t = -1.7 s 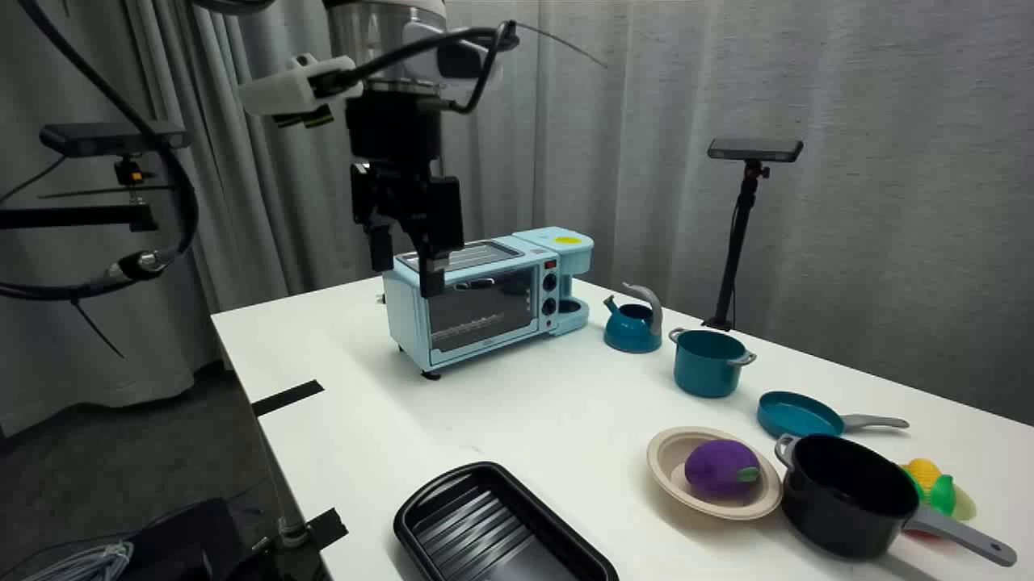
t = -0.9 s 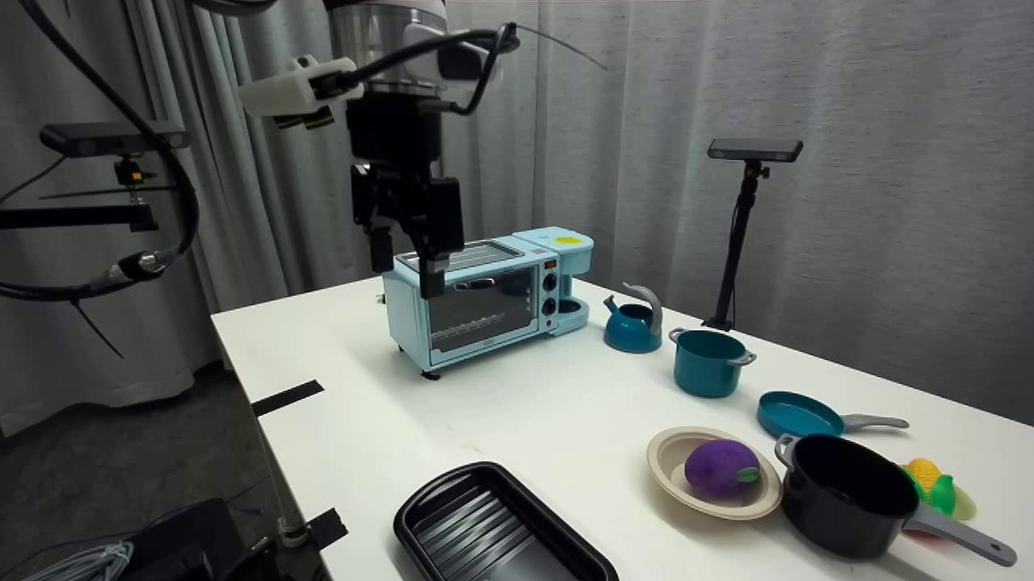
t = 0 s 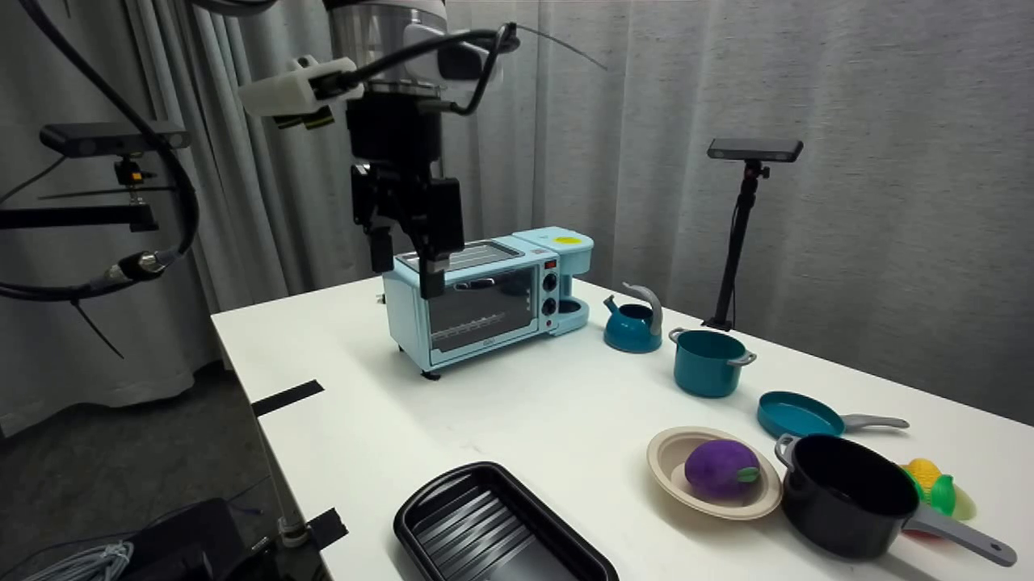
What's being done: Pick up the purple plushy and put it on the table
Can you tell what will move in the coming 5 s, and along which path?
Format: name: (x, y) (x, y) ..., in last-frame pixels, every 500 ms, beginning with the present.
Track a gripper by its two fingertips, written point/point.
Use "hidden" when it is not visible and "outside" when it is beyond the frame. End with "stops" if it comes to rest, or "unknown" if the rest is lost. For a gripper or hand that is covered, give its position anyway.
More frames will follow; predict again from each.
purple eggplant plushy: (722, 470) (722, 470) (722, 470) (722, 470) (722, 470) (722, 470) (721, 470) (724, 465) (734, 445) stops
beige bowl: (714, 475) (714, 475) (714, 475) (714, 475) (714, 475) (714, 475) (714, 475) (717, 468) (727, 446) stops
gripper: (433, 295)/(387, 273) (465, 297)/(418, 273) (561, 298)/(510, 274) (659, 328)/(604, 303) (701, 387)/(646, 358) (724, 440)/(669, 405) (744, 476)/(694, 440) (739, 482)/(714, 464) (747, 455)/(732, 445) (748, 440)/(734, 430) (744, 445)/(728, 435)

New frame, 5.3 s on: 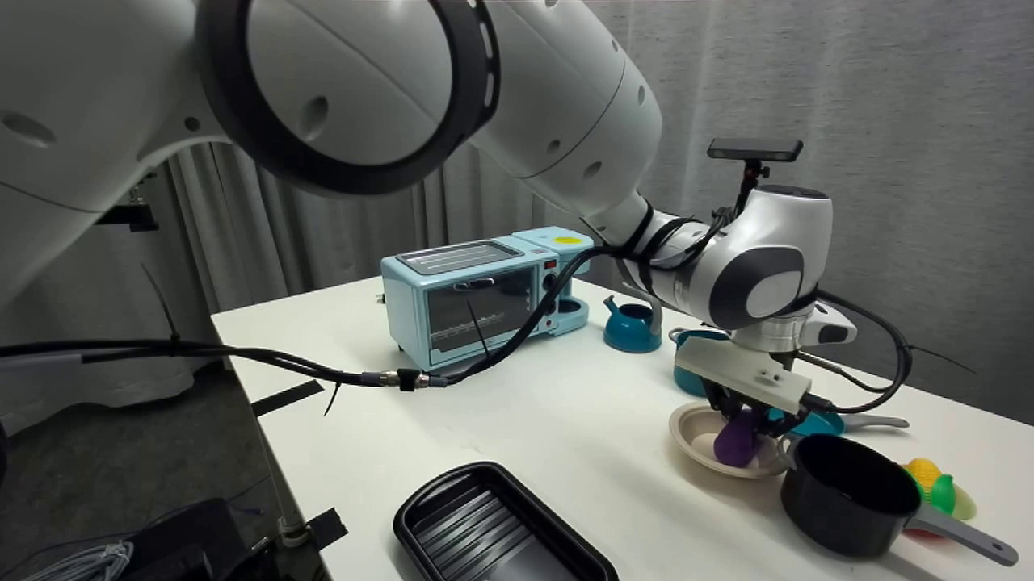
purple eggplant plushy: (738, 441) (737, 445) (740, 435) (728, 323) (624, 183) (539, 125) (562, 196) (588, 310) (579, 393) (566, 431) (559, 440)
gripper: (751, 449)/(734, 441) (750, 451)/(731, 445) (752, 454)/(733, 451) (746, 337)/(727, 340) (645, 192)/(628, 193) (535, 118)/(517, 118) (578, 195)/(560, 195) (604, 322)/(587, 318) (591, 410)/(576, 403) (579, 442)/(556, 428) (581, 422)/(528, 393)

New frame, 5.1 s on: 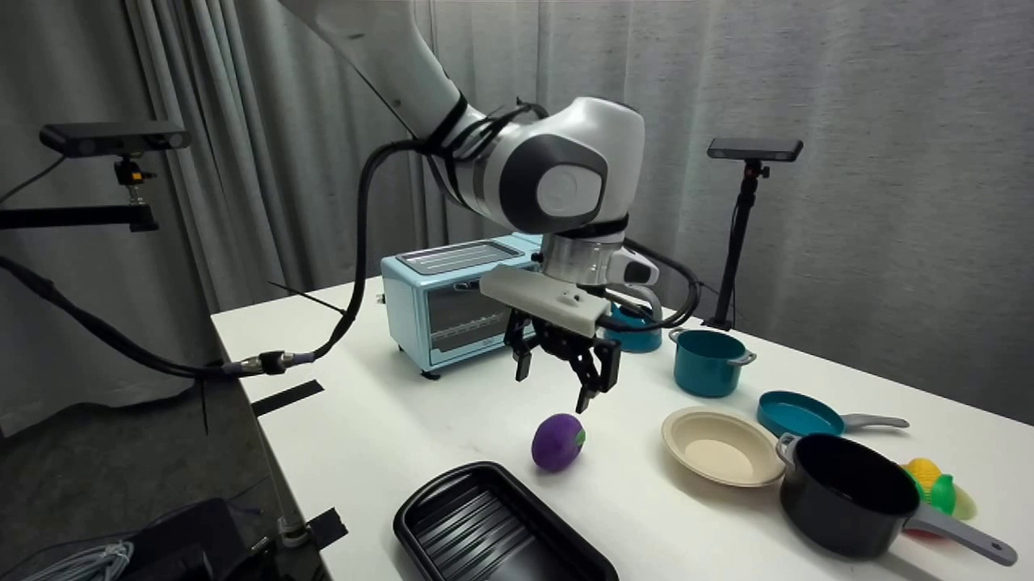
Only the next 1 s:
gripper: (580, 410)/(524, 381) (577, 362)/(517, 339) (576, 366)/(516, 342)

